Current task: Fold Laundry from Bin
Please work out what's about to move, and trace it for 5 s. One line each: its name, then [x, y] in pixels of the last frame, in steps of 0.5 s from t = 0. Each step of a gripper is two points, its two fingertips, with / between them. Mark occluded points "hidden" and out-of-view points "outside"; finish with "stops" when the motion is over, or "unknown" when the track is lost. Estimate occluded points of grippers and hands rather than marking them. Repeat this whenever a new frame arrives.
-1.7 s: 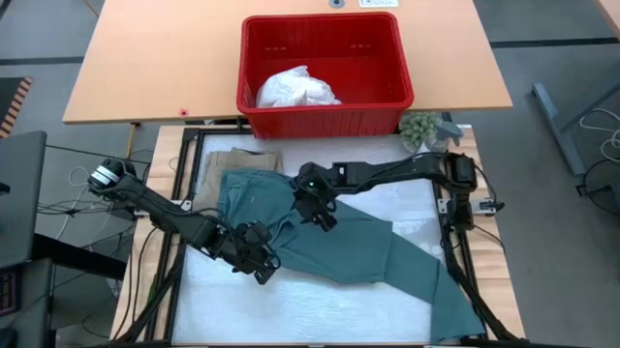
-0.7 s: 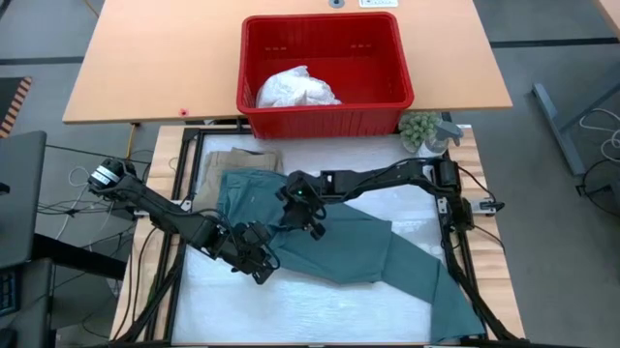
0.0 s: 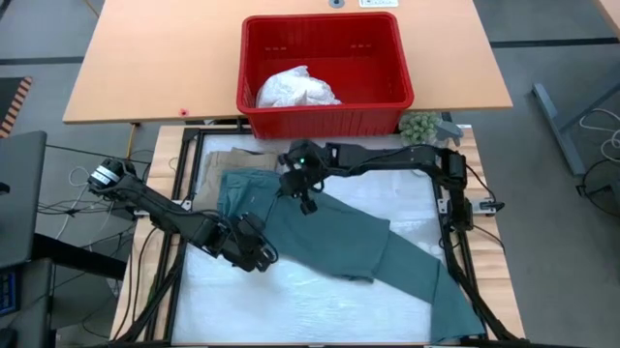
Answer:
robot's left gripper: [265, 247]/[265, 247] [262, 231]/[262, 231] [262, 228]/[262, 228] [252, 233]/[258, 238] [245, 230]/[254, 238] [246, 226]/[256, 234] [257, 214]/[267, 221] [290, 210]/[297, 220] [292, 221]/[298, 233] stops
robot's right gripper: [277, 190]/[277, 190] [282, 181]/[282, 181] [283, 181]/[282, 178] [288, 184]/[286, 178] [283, 204]/[280, 194] [286, 203]/[283, 194] [287, 199]/[285, 190] [333, 200]/[331, 191] [405, 273]/[401, 262] [435, 325]/[432, 310] [444, 338]/[444, 322]

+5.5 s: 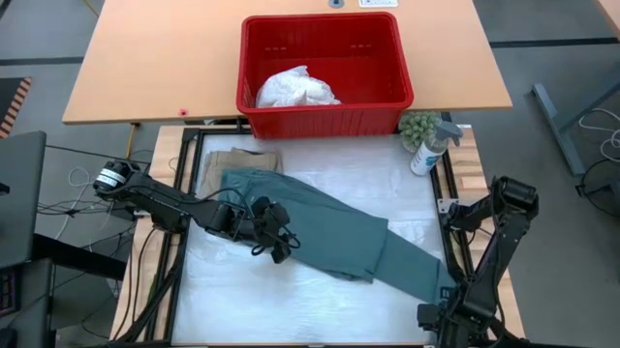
teal trousers: [343, 244] [342, 243] [342, 243] [341, 243] [326, 236] [318, 232] [312, 230] [309, 228] [305, 226] stops
robot's left gripper: [290, 223]/[296, 235] [290, 222]/[295, 234] [290, 222]/[295, 234] [290, 222]/[295, 234] [290, 221]/[296, 233] [290, 219]/[296, 231] [290, 216]/[296, 227] [291, 213]/[298, 223] stops
robot's right gripper: [447, 344]/[447, 328] outside/[447, 333] [451, 339]/[451, 339] [429, 313]/[429, 313] [398, 281]/[398, 281] [387, 276]/[387, 276] [372, 254]/[372, 254] [360, 240]/[360, 239] [346, 223]/[346, 223] [315, 227]/[315, 226] [326, 228]/[321, 212]

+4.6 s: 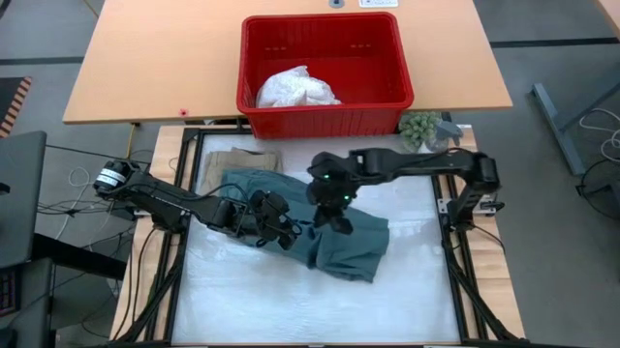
robot's left gripper: [290, 210]/[298, 220] [288, 210]/[295, 220] [287, 210]/[295, 220] [286, 210]/[294, 220] [285, 210]/[293, 220] [284, 210]/[292, 220] [284, 211]/[292, 221] [280, 217]/[288, 227] [277, 222]/[284, 232] [274, 227]/[282, 237] [273, 231]/[281, 242]
robot's right gripper: [314, 228]/[313, 225] [343, 233]/[337, 216] [350, 257]/[345, 238] [341, 260]/[336, 242] [337, 264]/[333, 247] [334, 258]/[333, 253] [330, 244]/[330, 244] [331, 221]/[331, 221] [334, 220]/[335, 215] [331, 226]/[330, 211] [318, 257]/[311, 241]

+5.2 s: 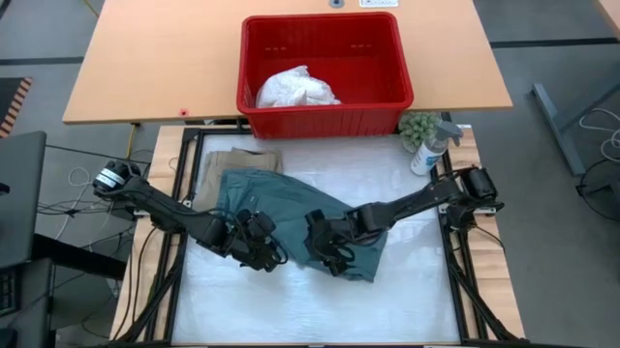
robot's left gripper: [273, 233]/[280, 243] [270, 232]/[277, 243] [269, 232]/[277, 242] [269, 232]/[277, 242] [267, 229]/[275, 237] [270, 228]/[279, 230] [275, 225]/[277, 225] [280, 236]/[281, 236] [269, 248]/[269, 248] [263, 247]/[263, 247] [257, 246]/[257, 246]
robot's right gripper: [311, 260]/[303, 244] [305, 265]/[298, 251] [304, 243]/[304, 242] [294, 210]/[293, 209] [295, 198]/[295, 198] [296, 197]/[296, 196] [296, 197]/[296, 196] [296, 197]/[296, 196] [284, 197]/[284, 196] [281, 192]/[280, 191] [285, 188]/[284, 184]

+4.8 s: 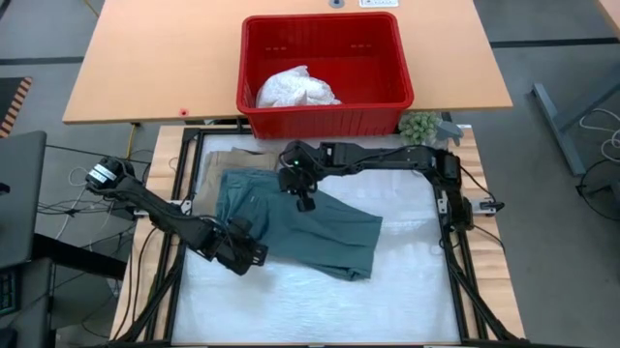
robot's left gripper: [257, 247]/[257, 247] [255, 248]/[255, 248] [252, 246]/[252, 246] [254, 243]/[254, 243] [247, 237]/[254, 243] [291, 232]/[294, 237] [327, 260]/[327, 260] [323, 259]/[323, 259] [319, 254]/[319, 254] stops
robot's right gripper: [281, 191]/[280, 188] [318, 209]/[315, 200] [359, 247]/[358, 235] [349, 245]/[349, 232] [350, 244]/[351, 232] [350, 238]/[350, 237] [351, 238]/[351, 237] [352, 239]/[352, 238] [359, 222]/[359, 222] [362, 215]/[362, 212] [377, 216]/[378, 208]

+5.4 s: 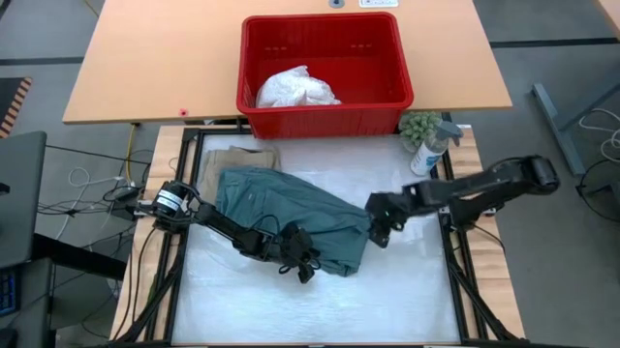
robot's left gripper: [316, 254]/[316, 254] [320, 256]/[320, 256] [336, 246]/[336, 246] [362, 269]/[362, 269] [359, 262]/[359, 262] [358, 271]/[358, 271] [359, 262]/[359, 262] [354, 264]/[354, 264] [351, 265]/[351, 265] [347, 270]/[347, 270] [347, 271]/[347, 271]
robot's right gripper: [367, 232]/[370, 225] [368, 241]/[372, 233] [364, 243]/[368, 235] [363, 244]/[367, 236] [363, 244]/[367, 236] [364, 246]/[368, 238] [364, 246]/[368, 238] [367, 241]/[367, 241] [376, 227]/[376, 227] [384, 219]/[384, 218] [382, 213]/[382, 211]

